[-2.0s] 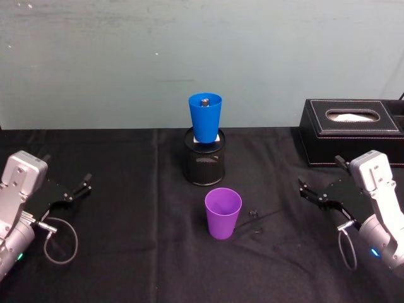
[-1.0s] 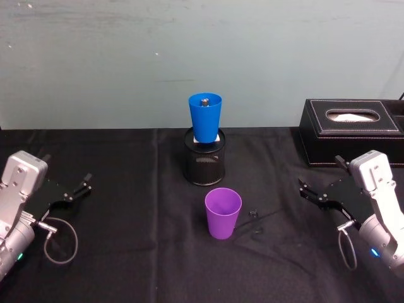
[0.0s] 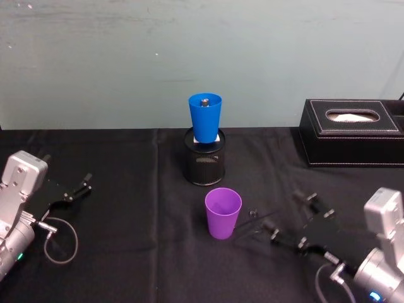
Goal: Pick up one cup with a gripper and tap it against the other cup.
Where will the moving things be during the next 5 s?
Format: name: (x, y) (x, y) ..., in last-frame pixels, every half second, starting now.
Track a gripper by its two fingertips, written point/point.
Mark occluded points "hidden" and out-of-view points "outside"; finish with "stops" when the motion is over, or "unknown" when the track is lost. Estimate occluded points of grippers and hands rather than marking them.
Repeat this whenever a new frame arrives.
purple plastic cup: (223, 213) (223, 213) (223, 213) (223, 213) (223, 213) (223, 213) (222, 210) (221, 188) (221, 166) (221, 151) (221, 150)
robot's right gripper: (264, 226)/(291, 198) (231, 236)/(256, 206) (215, 222)/(240, 195) (207, 216)/(234, 191) (205, 216)/(231, 191) (207, 213)/(229, 192) (207, 211)/(226, 191) (207, 180)/(228, 160) (205, 156)/(226, 136) (204, 147)/(226, 128) (204, 147)/(225, 128)

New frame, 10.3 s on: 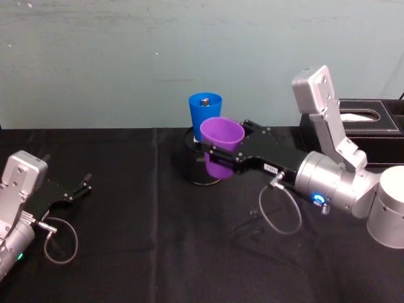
purple plastic cup: (222, 147) (216, 136) (207, 130) (206, 119) (208, 110) (209, 108) stops
blue plastic cup: (205, 117) (205, 117) (205, 117) (206, 114) (206, 110) stops
robot's right gripper: (205, 142)/(227, 123) (203, 128)/(225, 115) (188, 124)/(210, 111) (189, 109)/(211, 98) (192, 102)/(215, 92) (194, 100)/(217, 89) stops

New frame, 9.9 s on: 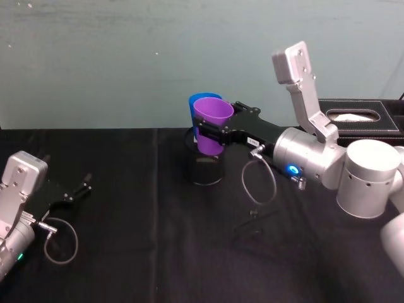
purple plastic cup: (212, 126) (217, 157) (221, 187) (223, 197) (225, 204) (225, 207) (224, 208) (222, 209) stops
robot's right gripper: (196, 120)/(219, 107) (202, 153)/(224, 136) (205, 186)/(226, 169) (209, 195)/(231, 178) (210, 202)/(231, 186) (210, 204)/(231, 188) (209, 205)/(230, 189) (206, 207)/(228, 190) (205, 207)/(229, 189) (203, 210)/(232, 187) (215, 168)/(248, 150)

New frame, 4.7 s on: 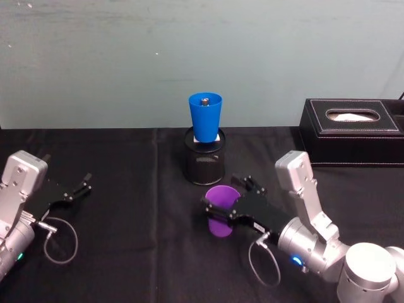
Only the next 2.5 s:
robot's right gripper: (203, 199)/(233, 176) (238, 156)/(275, 144) (274, 162)/(313, 156) stops

